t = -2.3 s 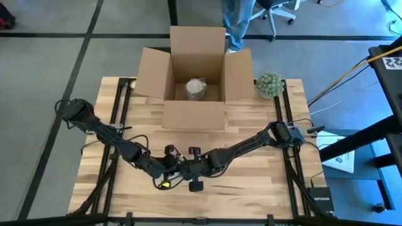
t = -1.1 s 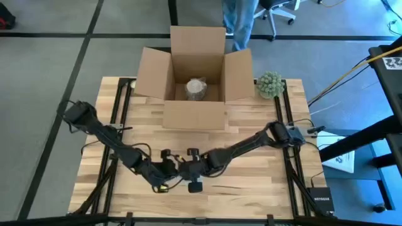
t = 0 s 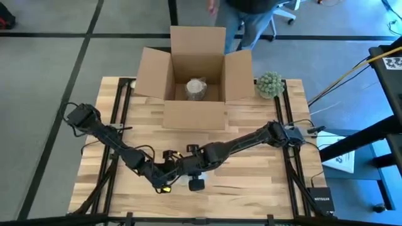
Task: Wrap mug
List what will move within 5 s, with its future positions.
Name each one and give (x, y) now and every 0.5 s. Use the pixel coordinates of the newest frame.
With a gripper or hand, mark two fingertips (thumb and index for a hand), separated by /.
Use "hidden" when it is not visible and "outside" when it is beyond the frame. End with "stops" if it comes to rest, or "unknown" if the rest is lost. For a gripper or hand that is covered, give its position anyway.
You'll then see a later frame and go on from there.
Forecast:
yellow-green sponge: hidden hidden (313, 11) (294, 38) (318, 46) (310, 46) (303, 46) (296, 47) (296, 51) (292, 50) (284, 42)
left gripper: (184, 172)/(182, 166) (184, 172)/(182, 168) (186, 172)/(185, 168) (187, 174)/(187, 172) stops
right gripper: (172, 165)/(173, 172) (174, 167)/(175, 173) (174, 167)/(175, 174) (173, 167)/(175, 174) (176, 170)/(179, 179) (183, 168)/(185, 178) (189, 166)/(191, 177) (193, 165)/(194, 176) (186, 166)/(187, 176) (180, 168)/(182, 177) (177, 171)/(181, 177)
hand on the left: (214, 11)/(211, 14) (197, 14)/(193, 18) (190, 15)/(186, 19) (192, 16)/(188, 21) outside outside outside outside outside (230, 7)/(233, 11) (183, 8)/(178, 11)
hand on the right: outside outside (309, 11)/(314, 15) (291, 36)/(296, 41) (313, 43)/(321, 48) (306, 44)/(312, 49) (298, 45)/(302, 50) (292, 46)/(295, 52) (292, 51)/(295, 56) (289, 50)/(292, 55) (282, 42)/(285, 47)

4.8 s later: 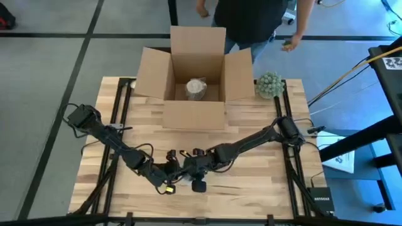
yellow-green sponge: (287, 45) (280, 38) (258, 32) (236, 26) (224, 20) (232, 18) (237, 18) (263, 15) hidden hidden hidden
right gripper: (178, 171)/(182, 177) (177, 171)/(180, 176) (175, 171)/(178, 175) (173, 171)/(175, 175) (172, 170)/(174, 173) (171, 169)/(172, 172) (174, 169)/(174, 172) (176, 167)/(176, 170) (177, 166)/(177, 169) (180, 171)/(180, 174) (184, 172)/(184, 174)
hand on the left: (208, 13)/(205, 17) (144, 1)/(137, 3) (176, 6)/(170, 10) (207, 11)/(203, 17) (233, 12)/(231, 20) (243, 8)/(242, 16) (250, 9)/(247, 17) (196, 16)/(192, 21) (199, 24)/(196, 28) (218, 27)/(215, 32) (285, 19)/(293, 28)
hand on the right: (285, 45)/(287, 50) (278, 37)/(281, 43) (257, 29)/(258, 36) (235, 21)/(235, 29) (224, 14)/(222, 23) (233, 13)/(232, 20) (238, 13)/(237, 21) (262, 12)/(263, 18) (269, 23)/(270, 29) (287, 27)/(288, 33) (312, 29)/(314, 36)

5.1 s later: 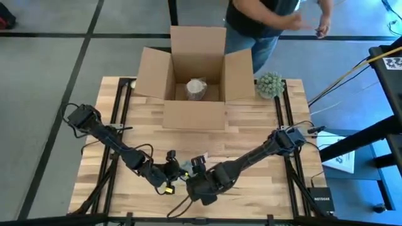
bubble-wrapped mug: (194, 168) (196, 167) (200, 168) (191, 152) (177, 132) (177, 108) (197, 79) (201, 83) (201, 87) (202, 93) (203, 97)
yellow-green sponge: hidden hidden hidden hidden hidden hidden hidden hidden (275, 11) (261, 6) hidden
left gripper: (188, 174)/(188, 172) (189, 173)/(189, 170) (186, 178)/(187, 176) (179, 176)/(179, 175) (170, 172)/(170, 171) (165, 170)/(165, 168) (165, 170)/(165, 168) (166, 171)/(166, 169) (166, 171)/(166, 169) (166, 171)/(166, 169) (164, 169)/(164, 167)
right gripper: (185, 171)/(185, 174) (185, 170)/(186, 173) (187, 171)/(188, 174) (183, 156)/(183, 158) (177, 136)/(177, 139) (178, 112)/(178, 114) (190, 80)/(191, 82) (190, 78)/(191, 81) (188, 77)/(190, 84) (196, 72)/(198, 82) (208, 98)/(209, 107)
hand on the left: (301, 16)/(312, 27) (241, 33)/(239, 39) (273, 8)/(281, 16) outside outside outside (210, 33)/(206, 37) (231, 31)/(226, 36) (265, 15)/(262, 23) (259, 7)/(256, 16) outside
hand on the right: (317, 30)/(319, 37) (292, 12)/(294, 18) (296, 22)/(297, 27) (285, 23)/(287, 29) (269, 20)/(272, 26) (263, 18)/(265, 24) (270, 15)/(272, 21) (284, 18)/(286, 23) (278, 8)/(276, 17) (262, 6)/(254, 21) (247, 3)/(238, 10)

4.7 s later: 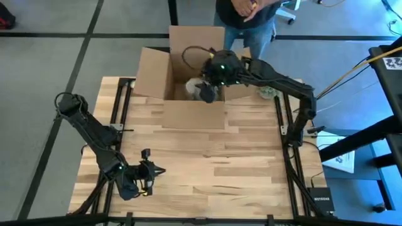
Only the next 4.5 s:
left gripper: (166, 171)/(166, 169) (162, 167)/(162, 165) (160, 160)/(160, 158) (163, 149)/(163, 147) (166, 139)/(166, 137) (164, 135)/(164, 133) (159, 132)/(159, 131) (156, 132)/(156, 131) stops
right gripper: (200, 72)/(203, 82) (213, 116)/(213, 124) (228, 131)/(228, 133) (230, 131)/(230, 132) (232, 131)/(233, 133) (236, 135)/(236, 137) (246, 129)/(246, 131) stops
hand on the right: (255, 6)/(246, 21) (242, 1)/(234, 3) outside outside (261, 9)/(264, 14) outside (244, 1)/(247, 4) (239, 3)/(242, 6) outside outside

